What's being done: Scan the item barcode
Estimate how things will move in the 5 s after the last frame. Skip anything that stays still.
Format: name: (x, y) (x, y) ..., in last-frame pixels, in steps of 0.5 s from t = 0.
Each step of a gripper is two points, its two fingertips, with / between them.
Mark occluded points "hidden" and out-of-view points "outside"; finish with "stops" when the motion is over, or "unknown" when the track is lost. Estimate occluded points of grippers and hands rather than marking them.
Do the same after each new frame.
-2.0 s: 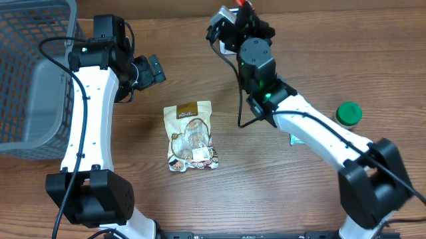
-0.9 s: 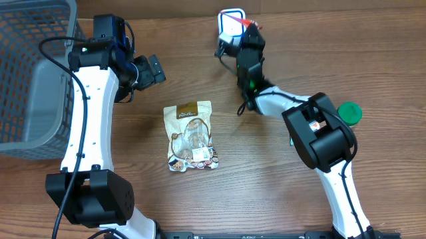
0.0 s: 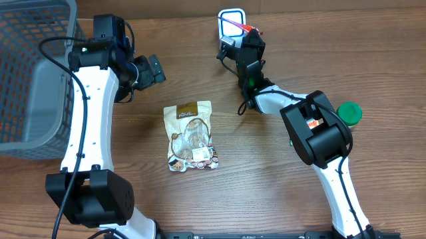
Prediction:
red stick packet: (241, 26) (242, 27) (246, 25) (241, 17) (268, 9) (246, 28) (235, 50) (239, 50) (258, 36) (277, 21) (289, 63)
robot's right gripper: (254, 34)/(254, 34) (255, 37)/(255, 37) (257, 35)/(257, 35) (252, 29)/(252, 29) (275, 28)/(275, 28) (252, 53)/(252, 53) (239, 73)/(239, 73) (250, 71)/(250, 71) (252, 70)/(252, 70) (290, 44)/(290, 44) (298, 57)/(299, 56)

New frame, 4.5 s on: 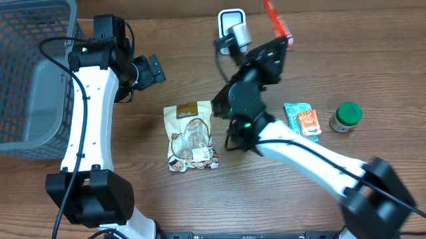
red stick packet: (277, 21) (289, 63) (302, 105) (308, 124) (293, 125) (275, 128) (264, 131) (265, 131) (280, 129) (299, 128) (300, 128)
robot's right gripper: (290, 44)/(290, 44) (298, 57)/(299, 56) (295, 100)/(295, 100) (306, 121)/(307, 121) (302, 127)/(304, 127) (291, 126)/(303, 125) (262, 122)/(271, 122) (239, 137)/(242, 137) (269, 130)/(273, 131) (283, 127)/(290, 128) (233, 129)/(246, 130)

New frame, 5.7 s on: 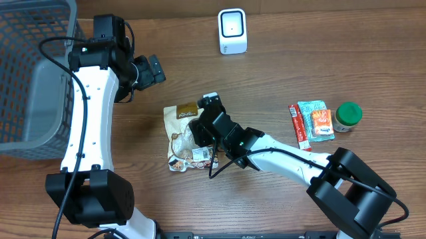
cream and brown snack pouch: (190, 136) (190, 136) (206, 131) (225, 124) (231, 124) stops
robot's right gripper: (190, 124)/(204, 120) (194, 136)/(203, 133) (212, 132)/(222, 129) (235, 124)/(246, 124) (237, 125)/(252, 127) (237, 135)/(252, 136) (231, 144)/(248, 146) (231, 117)/(252, 120) (230, 107)/(257, 109) (229, 129)/(256, 131) (223, 136)/(251, 140)

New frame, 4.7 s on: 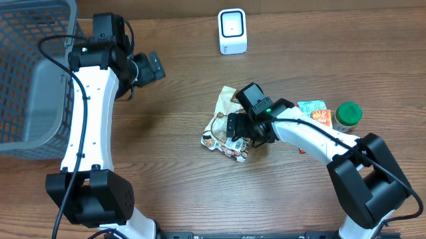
cream and brown snack pouch: (234, 124) (232, 122) (230, 120) (231, 120) (233, 119) (235, 119) (234, 119) (234, 117) (235, 115) (235, 113) (231, 112)
robot's left gripper: (131, 86)/(161, 71) (152, 95)/(166, 89) (166, 129)/(185, 122) (180, 139)/(202, 132) (201, 136)/(223, 131) (199, 138)/(222, 129) (207, 133)/(219, 127) (209, 131)/(216, 128) (205, 124)/(210, 121) (210, 120)/(214, 117) (210, 120)/(214, 118)
robot's right gripper: (228, 131)/(255, 135) (219, 138)/(247, 144) (206, 138)/(233, 146) (233, 112)/(259, 115) (239, 109)/(265, 108) (239, 100)/(266, 98) (238, 99)/(265, 96) (239, 110)/(265, 108) (251, 102)/(271, 105) (252, 99)/(266, 105) (231, 111)/(246, 112)

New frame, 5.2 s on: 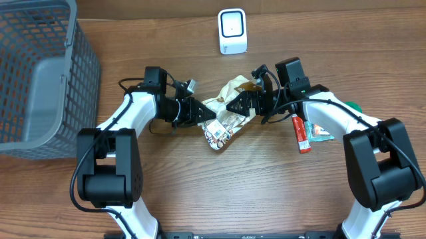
cream and brown snack pouch: (230, 112) (228, 112) (225, 111) (222, 106) (215, 83) (201, 46) (194, 13) (205, 12) (211, 9) (212, 13) (214, 17)
robot's left gripper: (209, 119)/(213, 117) (209, 119)/(213, 118) (206, 118)/(217, 115) (187, 95)/(205, 90) (154, 87)/(175, 76) (143, 90)/(168, 79) stops
robot's right gripper: (227, 109)/(244, 108) (230, 109)/(238, 109) (233, 109)/(236, 109) (232, 106)/(235, 104) (221, 84)/(223, 79) (215, 36)/(218, 30) (210, 15)/(213, 9) (217, 19)/(220, 14) (220, 6)/(223, 1) (217, 16)/(220, 12) (217, 24)/(219, 19)

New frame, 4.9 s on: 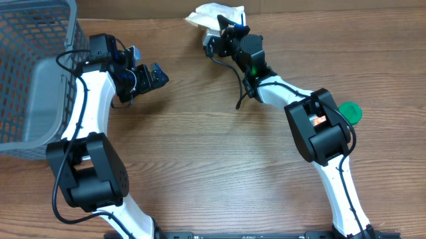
cream and brown snack pouch: (214, 17) (213, 16) (211, 15) (209, 13) (240, 68) (271, 122) (271, 140) (268, 143) stops
robot's right gripper: (217, 23)/(219, 19) (211, 34)/(213, 29) (212, 33)/(215, 29) (212, 21)/(216, 17) (240, 19)/(246, 15) (274, 108)/(280, 105) (277, 131)/(305, 116) (277, 125)/(307, 113) (272, 117)/(302, 105) (270, 112)/(300, 101) (270, 112)/(300, 101)

